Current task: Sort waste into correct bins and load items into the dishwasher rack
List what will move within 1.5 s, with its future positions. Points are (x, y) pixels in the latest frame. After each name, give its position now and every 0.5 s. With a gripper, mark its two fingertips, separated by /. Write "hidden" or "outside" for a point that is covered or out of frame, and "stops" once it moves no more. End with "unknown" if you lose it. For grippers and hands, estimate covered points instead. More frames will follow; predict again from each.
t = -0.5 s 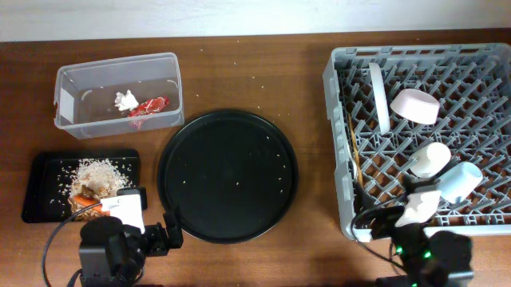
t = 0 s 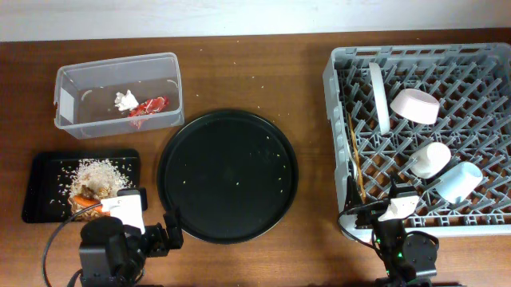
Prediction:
robot's left gripper: (135, 213)/(178, 209) (130, 190)/(172, 187) (135, 180)/(179, 183) (135, 180)/(179, 183)

